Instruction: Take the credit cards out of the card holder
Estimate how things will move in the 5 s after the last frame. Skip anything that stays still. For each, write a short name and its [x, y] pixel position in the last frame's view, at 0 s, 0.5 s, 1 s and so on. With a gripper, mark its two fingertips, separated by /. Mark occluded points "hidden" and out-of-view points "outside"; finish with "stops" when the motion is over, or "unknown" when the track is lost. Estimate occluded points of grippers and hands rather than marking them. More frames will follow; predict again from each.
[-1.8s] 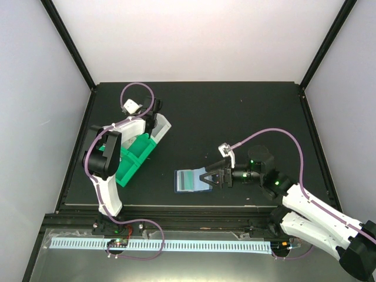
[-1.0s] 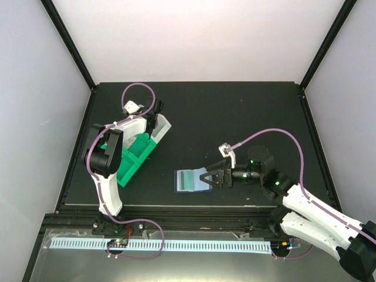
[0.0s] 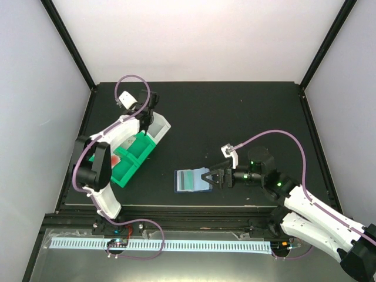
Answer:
robot's left gripper: [129, 114]/[138, 103] [122, 113]/[144, 104] [150, 151]/[166, 153] [158, 164]/[170, 166] [163, 171]/[173, 170] [165, 175]/[176, 173] [170, 178]/[180, 174] [175, 176]/[185, 171] [176, 177]/[186, 172] stops
robot's right gripper: [202, 177]/[210, 170] [201, 173]/[212, 167] [197, 171]/[211, 168] [193, 172]/[200, 171] [191, 176]/[195, 176] [192, 178]/[194, 178] [192, 178]/[192, 178] stops

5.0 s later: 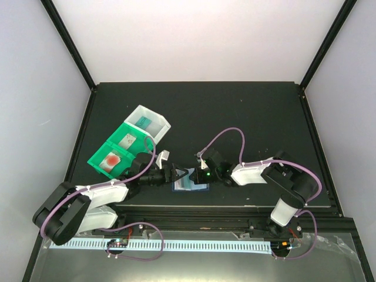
teal VIP card: [186, 179] [188, 178] [193, 179] [196, 179] [198, 180] stops
robot's left gripper: [179, 177]/[188, 172] [182, 176]/[192, 172] [185, 178]/[195, 174] [191, 177]/[201, 174] [194, 179]/[203, 175] [191, 178]/[201, 175] [190, 180]/[197, 177] stops
robot's right gripper: [190, 178]/[190, 178] [189, 179]/[190, 179] [193, 181]/[194, 181] [193, 180]/[195, 180] [197, 177]/[200, 177] [206, 173]/[209, 173] [204, 176]/[206, 176] [202, 180]/[205, 180] stops

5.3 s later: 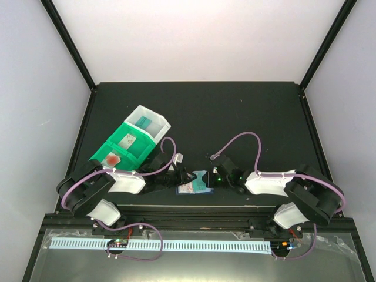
teal VIP card: [199, 182] [198, 182] [196, 182] [194, 182] [193, 182] [191, 181] [185, 173] [178, 167] [177, 165] [179, 166] [181, 168]
robot's left gripper: [190, 179]/[196, 177] [191, 180]/[194, 178] [192, 179]/[193, 179] [189, 179]/[189, 179] [188, 179]/[189, 179] [189, 180]/[190, 180] [184, 172]/[184, 172] [175, 166]/[175, 166] [175, 165]/[175, 165] [177, 165]/[177, 165] [177, 167]/[179, 166]
robot's right gripper: [203, 178]/[205, 178] [203, 178]/[204, 178] [203, 179]/[204, 179] [203, 179]/[205, 179] [203, 181]/[205, 181] [197, 182]/[198, 181] [197, 181]/[198, 181] [193, 174]/[197, 174] [188, 172]/[192, 172] [186, 174]/[189, 174] [187, 175]/[187, 175]

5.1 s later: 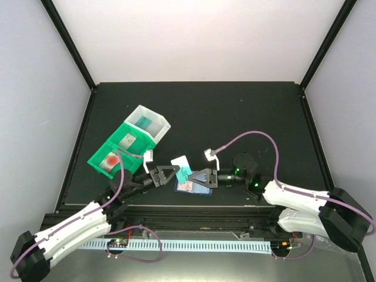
teal VIP card: [182, 169] [185, 188] [185, 193] [183, 185] [180, 176] [174, 161] [158, 140] hidden hidden hidden hidden
robot's left gripper: [177, 168]/[179, 167] [172, 174]/[175, 178] [176, 186]/[177, 189] [180, 192]/[181, 192] [177, 181]/[177, 181] [167, 159]/[167, 159] [153, 140]/[154, 140] [139, 123]/[139, 122] [138, 115]/[138, 115] [140, 112]/[140, 112] [138, 115]/[138, 115]
robot's right gripper: [189, 178]/[189, 178] [196, 195]/[196, 195] [196, 201]/[196, 201] [197, 203]/[197, 202] [196, 197]/[197, 188] [200, 185]/[207, 173] [203, 180]/[214, 171] [203, 181]/[214, 170] [204, 181]/[215, 170] [206, 181]/[218, 170] [205, 182]/[218, 171]

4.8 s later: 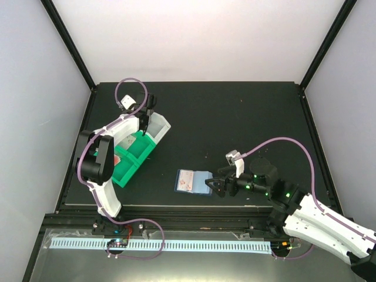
robot's left gripper: [138, 113]/[138, 113] [138, 117]/[138, 116] [138, 119]/[139, 118] [136, 118]/[137, 116] [133, 120]/[136, 117] [131, 120]/[136, 114] [120, 116]/[138, 101] [138, 147]/[157, 143] [156, 162]/[171, 162] [168, 174]/[180, 175] [170, 177]/[181, 176]
robot's right gripper: [206, 182]/[218, 171] [204, 183]/[217, 172] [205, 183]/[218, 173] [205, 183]/[218, 173] [207, 184]/[221, 174] [209, 184]/[223, 175] [210, 182]/[225, 175] [207, 179]/[224, 176] [211, 179]/[229, 180] [211, 182]/[226, 183] [207, 183]/[213, 183]

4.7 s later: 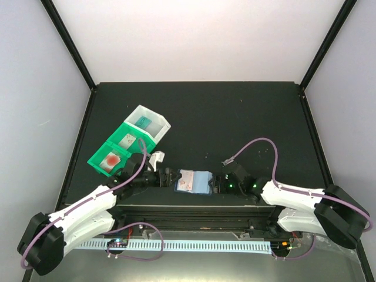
robot's left gripper: [170, 176]/[181, 175] [171, 179]/[181, 177] [172, 179]/[179, 178] [173, 182]/[175, 181] [174, 185]/[174, 184] stops
robot's right gripper: [209, 183]/[222, 183] [205, 179]/[210, 179] [202, 172]/[207, 171] [190, 178]/[193, 178] [187, 183]/[190, 183] [185, 183]/[189, 182] [185, 183]/[188, 183] [187, 182]/[187, 182] stops

